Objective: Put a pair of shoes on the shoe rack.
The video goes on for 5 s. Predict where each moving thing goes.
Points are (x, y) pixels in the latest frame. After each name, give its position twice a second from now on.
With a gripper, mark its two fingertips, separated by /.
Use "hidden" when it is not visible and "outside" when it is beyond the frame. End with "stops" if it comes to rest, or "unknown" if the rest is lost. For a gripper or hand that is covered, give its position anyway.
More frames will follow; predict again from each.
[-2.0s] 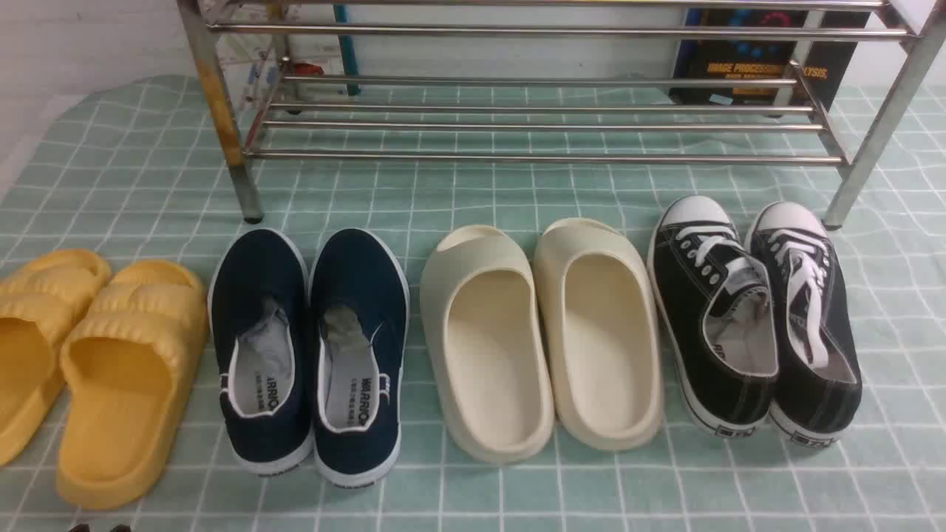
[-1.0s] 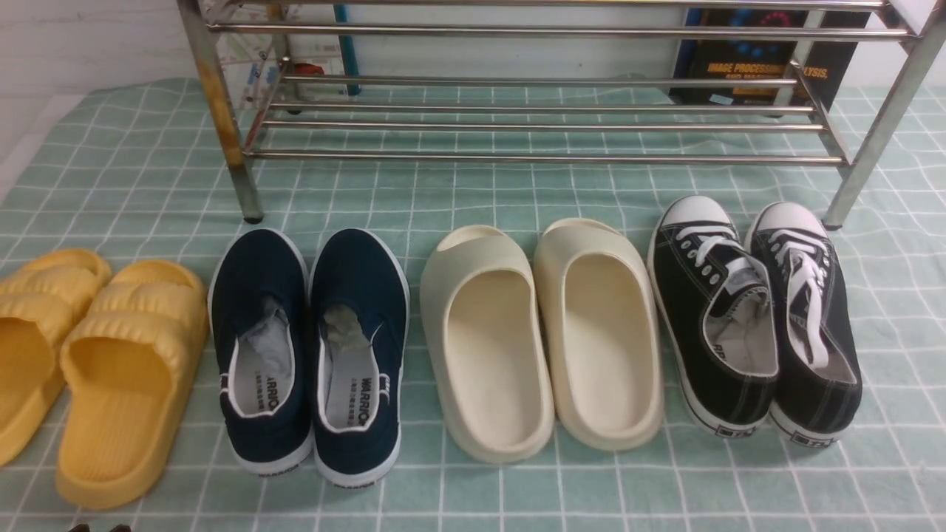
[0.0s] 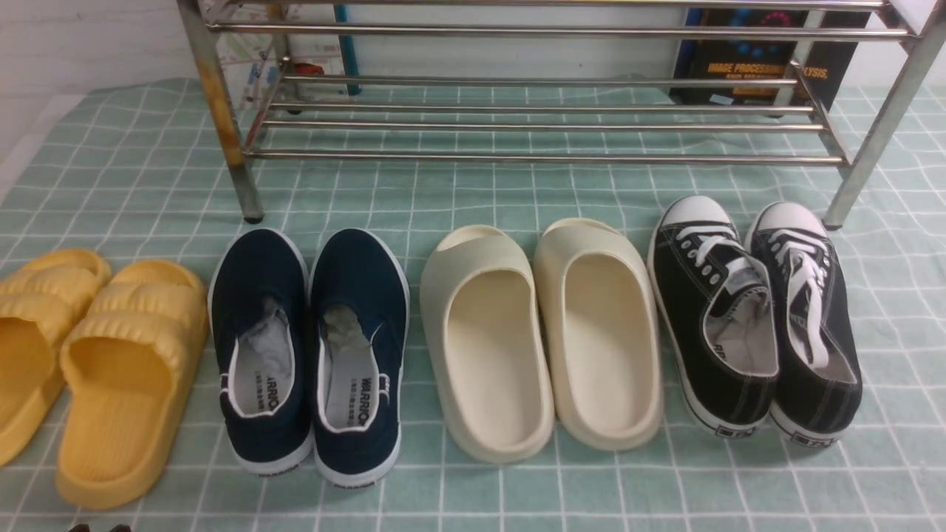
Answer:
black lace-up sneaker: (803, 324) (803, 324) (803, 324) (803, 324) (812, 324) (835, 328) (876, 348) (866, 382) (859, 394) (847, 402) (848, 404)
robot's right gripper: outside outside (868, 337)/(874, 335) (791, 371)/(833, 345) (804, 382)/(811, 378) (856, 340)/(858, 339) (897, 301)/(899, 299) (868, 425)/(870, 423) (847, 417)/(881, 410) (808, 421)/(883, 415) (858, 426)/(908, 420)

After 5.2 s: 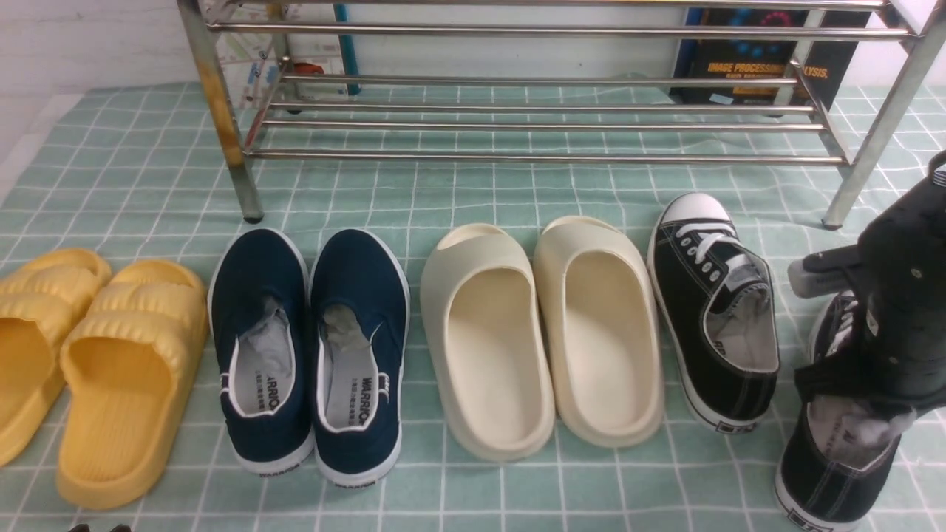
black lace-up sneaker: (848, 405) (832, 325) (799, 216) (781, 164) (767, 137) (765, 130) (764, 128) (764, 129) (764, 129) (760, 123) (749, 108)
robot's right gripper: (880, 422)/(890, 420) (885, 285)/(892, 284) (834, 203)/(840, 201) (800, 155)/(805, 154) (792, 132)/(797, 131) (785, 116)/(799, 114) (757, 112)/(819, 107) (765, 117)/(815, 105) (831, 145)/(865, 136) (805, 220)/(805, 220) (785, 188)/(785, 188)

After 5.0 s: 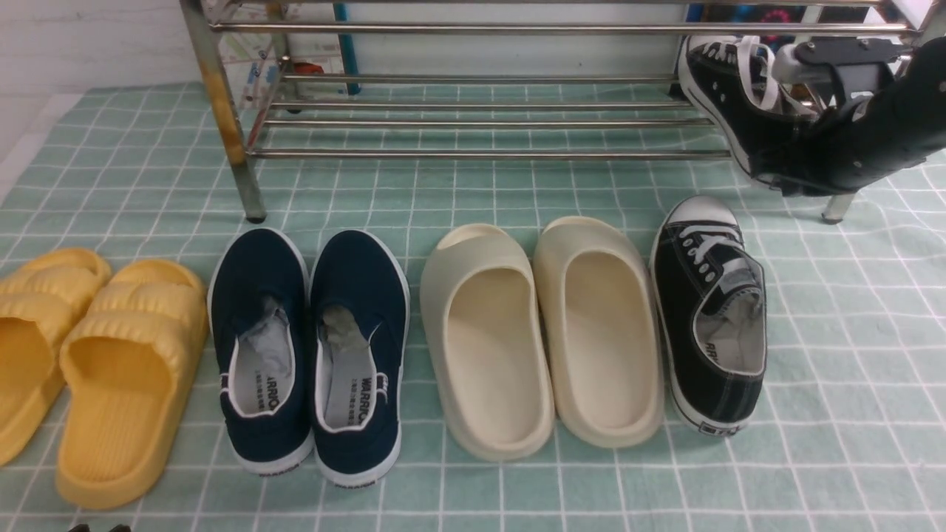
black lace-up sneaker: (709, 315) (709, 315) (713, 313) (732, 304) (745, 225) (677, 132) (683, 120) (676, 114) stops
robot's right gripper: (785, 188)/(785, 188) (771, 223)/(783, 223) (681, 341)/(738, 324) (716, 339)/(718, 339) (735, 260)/(737, 259) (667, 167)/(668, 166) (673, 153)/(675, 153) (663, 140)/(668, 138) (658, 88)/(705, 74) (747, 165)/(748, 165) (708, 198)/(708, 197)

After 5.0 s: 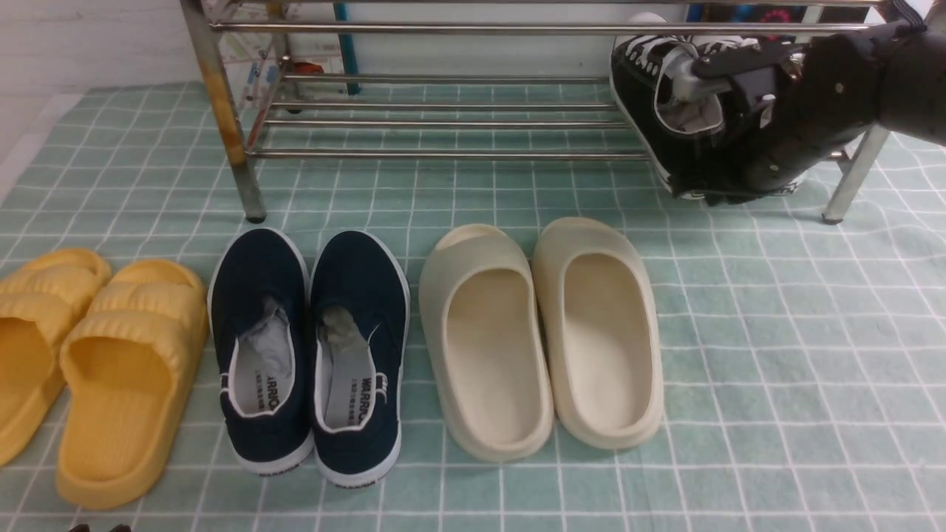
robot's right gripper: (708, 198)/(708, 197) (697, 187)/(697, 187) (790, 61)/(792, 61) (860, 121)/(863, 120) (788, 129)/(851, 128) (789, 131)/(796, 130) (798, 104)/(806, 104) (786, 113)/(808, 112) (721, 74)/(775, 60) (742, 133)/(743, 132) outside

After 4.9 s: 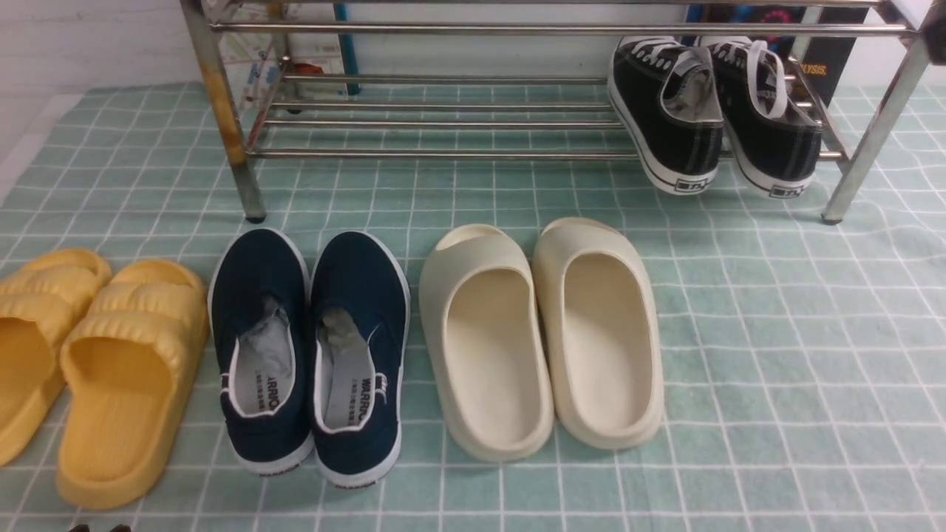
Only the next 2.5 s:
robot's right gripper: (930, 28)/(932, 28) outside outside outside outside outside

